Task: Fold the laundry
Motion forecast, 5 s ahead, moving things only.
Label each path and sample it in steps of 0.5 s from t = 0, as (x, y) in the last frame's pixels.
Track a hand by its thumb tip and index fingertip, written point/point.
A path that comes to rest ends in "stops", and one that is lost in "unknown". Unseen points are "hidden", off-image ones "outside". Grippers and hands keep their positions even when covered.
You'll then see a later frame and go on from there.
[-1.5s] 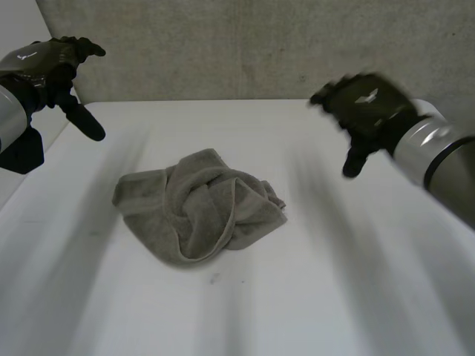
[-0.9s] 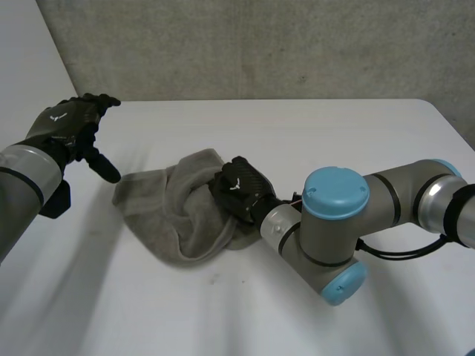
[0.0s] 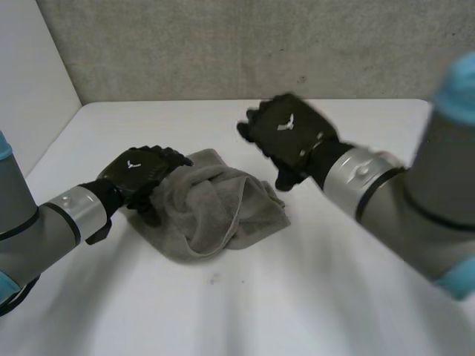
gray towel: (203, 207) (215, 195) (227, 183) (234, 213) (256, 232) (264, 239) (263, 238) (263, 239) (263, 240) (279, 81) (262, 150)
left hand: (155, 222)/(190, 163) (152, 216)/(184, 153) (148, 209)/(177, 142) (168, 215)/(194, 168) (181, 221)/(204, 188) (190, 222)/(210, 195) (184, 212)/(200, 194) (185, 222)/(202, 203) (184, 224)/(201, 205) outside (165, 208)/(177, 183)
right hand: (282, 186)/(242, 131) (281, 161)/(250, 120) (281, 137)/(259, 109) (311, 197)/(284, 175) (347, 235)/(323, 216) (348, 254)/(327, 237) (347, 249)/(325, 231) (345, 254)/(323, 235) (344, 257)/(323, 239) outside (321, 228)/(308, 210)

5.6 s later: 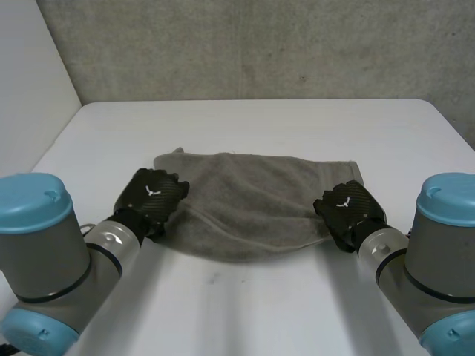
gray towel: (254, 202) (256, 196) (258, 190) (257, 160) (241, 32) (253, 167) (259, 187) (257, 192) (254, 193) (251, 195) (250, 202)
left hand: (163, 231)/(181, 197) (148, 197)/(165, 166) (134, 163)/(149, 135) (122, 136)/(136, 110) outside (138, 176)/(145, 160) (123, 190)/(131, 173) (112, 188)/(120, 171) (103, 183)/(110, 164) (93, 177)/(99, 158) (96, 174)/(106, 154)
right hand: (332, 234)/(319, 213) (348, 203)/(333, 183) (365, 172)/(347, 154) (378, 147)/(358, 130) outside (331, 211)/(320, 193) (355, 243)/(351, 213) (352, 254)/(349, 225) (342, 259)/(338, 235) (332, 264)/(327, 245) (370, 224)/(356, 204)

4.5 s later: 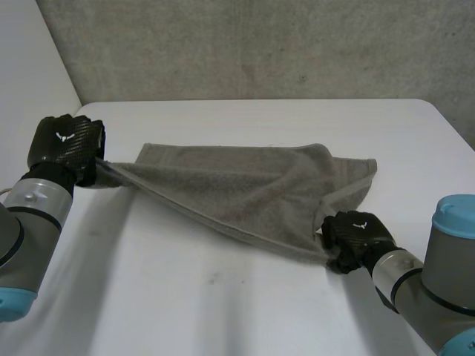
gray towel: (251, 195) (250, 202) (248, 201) (247, 164) (248, 139) (254, 159) (261, 178) (261, 195) (260, 211) (260, 232) (259, 219)
left hand: (93, 177)/(99, 158) (96, 174)/(106, 154) (100, 169)/(113, 148) (112, 155)/(122, 137) (120, 148)/(127, 131) (114, 167)/(121, 151) (107, 187)/(114, 170) (103, 220)/(111, 203) (99, 256)/(109, 240) (105, 254)/(118, 238) (126, 206)/(142, 175)
right hand: (332, 264)/(327, 245) (370, 224)/(356, 204) (395, 190)/(375, 171) (371, 186)/(355, 166) (354, 188)/(342, 168) (365, 215)/(354, 192) (376, 243)/(366, 216) (395, 253)/(382, 228) (415, 258)/(398, 237) (427, 251)/(409, 232) (406, 199)/(390, 170)

